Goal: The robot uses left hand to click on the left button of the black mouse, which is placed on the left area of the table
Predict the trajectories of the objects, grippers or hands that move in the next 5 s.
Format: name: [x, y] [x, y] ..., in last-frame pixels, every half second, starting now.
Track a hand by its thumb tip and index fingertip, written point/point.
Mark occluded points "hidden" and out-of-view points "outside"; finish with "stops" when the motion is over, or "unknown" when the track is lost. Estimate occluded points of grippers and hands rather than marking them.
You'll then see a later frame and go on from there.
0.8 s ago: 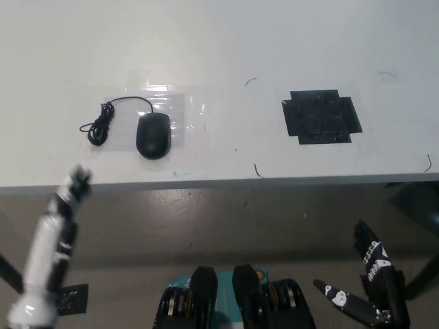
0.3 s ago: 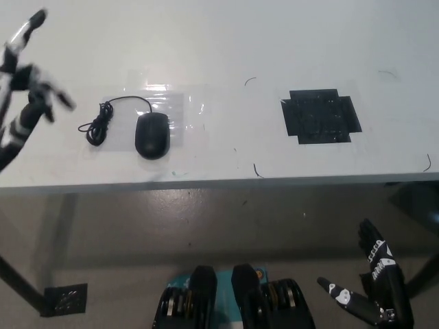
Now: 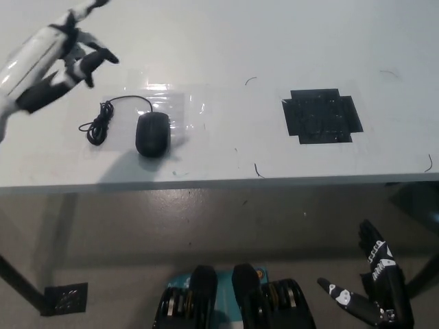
left robot hand: [115, 60]/[109, 1] [140, 56]/[117, 36] [136, 41]/[114, 48] [135, 31]/[115, 53] [146, 45]/[127, 80] [145, 53]/[126, 88] [163, 67]/[140, 100] [174, 82]/[148, 112] [165, 89]/[136, 115] [164, 89]/[134, 114] [169, 90]/[140, 114]
right robot hand: [319, 280]/[366, 221] [323, 277]/[369, 218] [326, 272]/[371, 214] [327, 268]/[371, 211] [325, 268]/[370, 209] [324, 267]/[370, 207] [324, 265]/[370, 205] [325, 263]/[370, 203] [326, 263]/[370, 202] [325, 262]/[368, 201] [323, 262]/[365, 200]

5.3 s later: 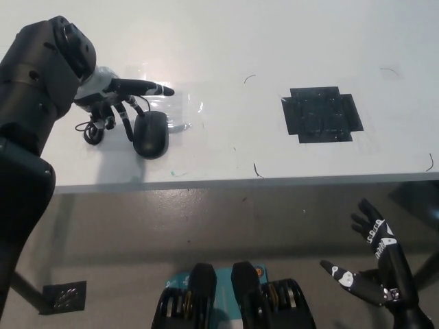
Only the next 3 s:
black wired mouse: [151, 135] [151, 135] [156, 148] [163, 167] stops
left robot hand: [173, 92]/[143, 116] [171, 96]/[141, 120] [174, 104]/[145, 131] [179, 110]/[150, 141] outside [139, 126]/[125, 164] outside
right robot hand: [322, 263]/[363, 201] [322, 261]/[361, 199] [319, 262]/[359, 198] [320, 265]/[359, 201] [323, 271]/[360, 209] [324, 282]/[359, 223] [324, 290]/[359, 231]

